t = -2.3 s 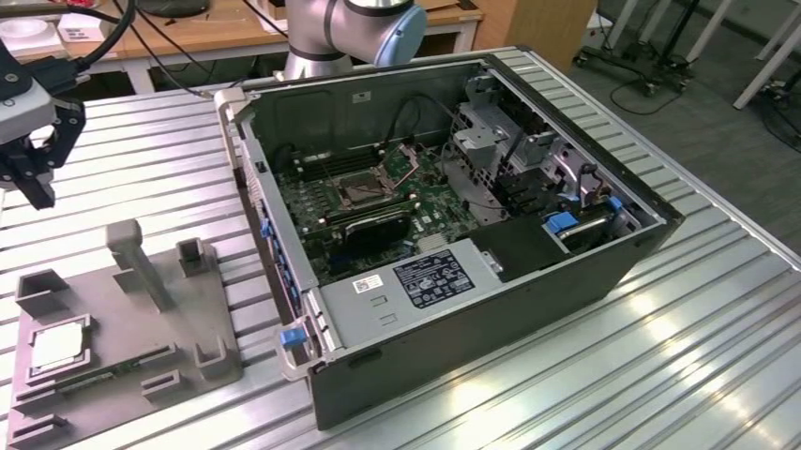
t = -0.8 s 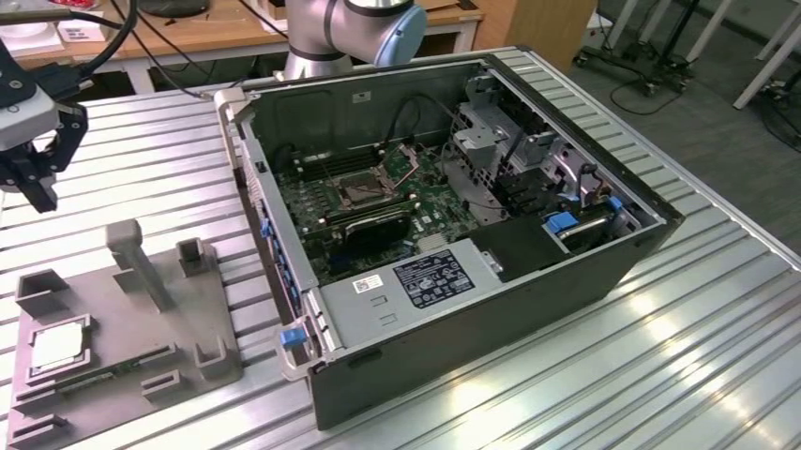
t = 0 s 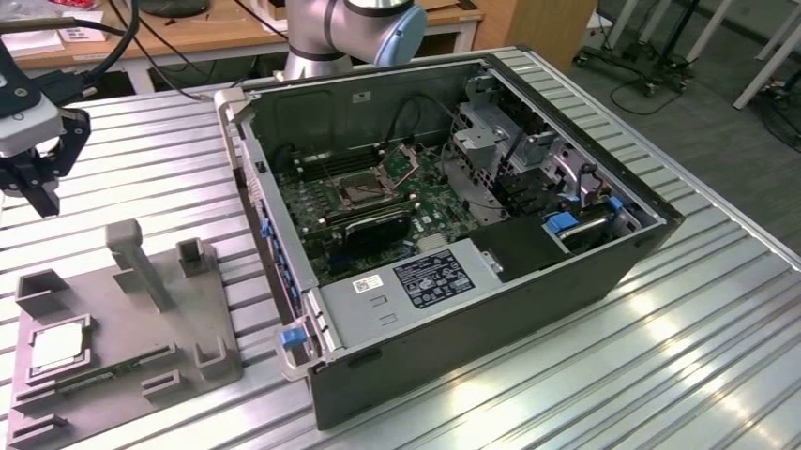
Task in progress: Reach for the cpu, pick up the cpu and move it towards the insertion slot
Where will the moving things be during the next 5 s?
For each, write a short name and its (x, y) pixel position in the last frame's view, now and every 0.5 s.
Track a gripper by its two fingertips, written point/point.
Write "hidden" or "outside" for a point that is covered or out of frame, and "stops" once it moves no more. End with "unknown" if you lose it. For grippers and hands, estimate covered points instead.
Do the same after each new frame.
gripper: (55, 208)/(55, 208) (56, 211)/(56, 211) (57, 211)/(56, 211) (57, 212)/(57, 212) (58, 213)/(58, 214) (60, 216)/(60, 216) (62, 220)/(62, 220) stops

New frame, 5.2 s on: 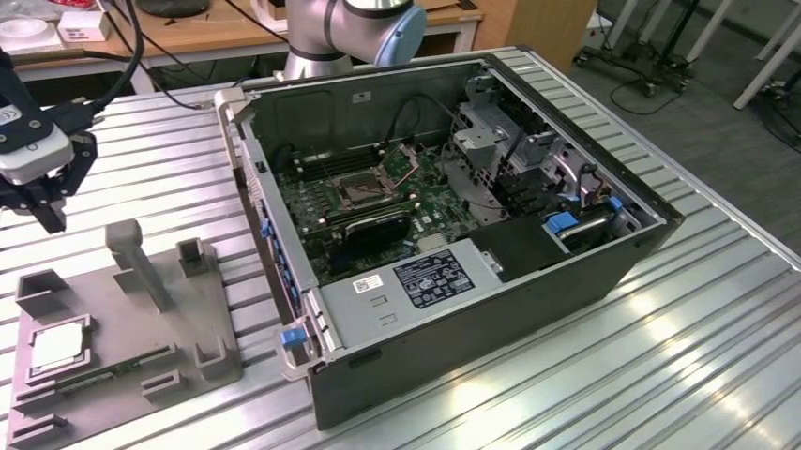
gripper: (62, 225)/(61, 225) (62, 228)/(62, 228) (64, 231)/(64, 231) (68, 235)/(67, 235) (69, 238)/(69, 238) (67, 239)/(67, 239) (57, 241)/(57, 241) stops

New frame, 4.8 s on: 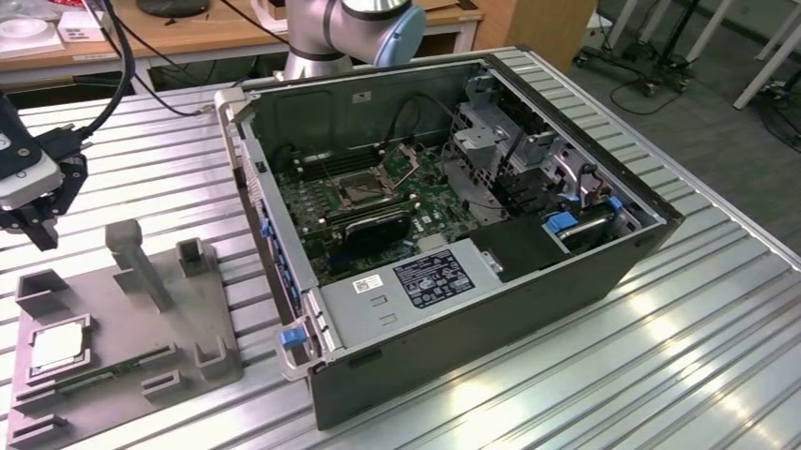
gripper: (54, 242)/(54, 242) (54, 243)/(54, 243) (55, 244)/(55, 244) (57, 246)/(57, 246) (59, 249)/(59, 249) (54, 255)/(54, 255) (40, 262)/(40, 262) (38, 271)/(38, 271) (35, 288)/(35, 288) (39, 295)/(35, 296) (56, 297)/(25, 305)

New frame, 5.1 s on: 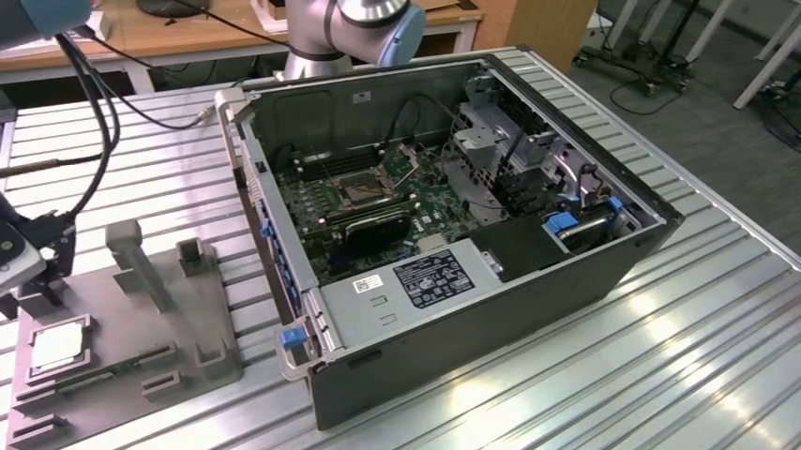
gripper: (58, 299)/(25, 308) (72, 306)/(15, 323) (80, 308)/(10, 329) (81, 312)/(11, 333) (83, 317)/(15, 337) (87, 322)/(20, 342) (91, 327)/(25, 346) (94, 331)/(29, 350) (96, 335)/(32, 354) (98, 337)/(33, 355) (94, 339)/(40, 355)

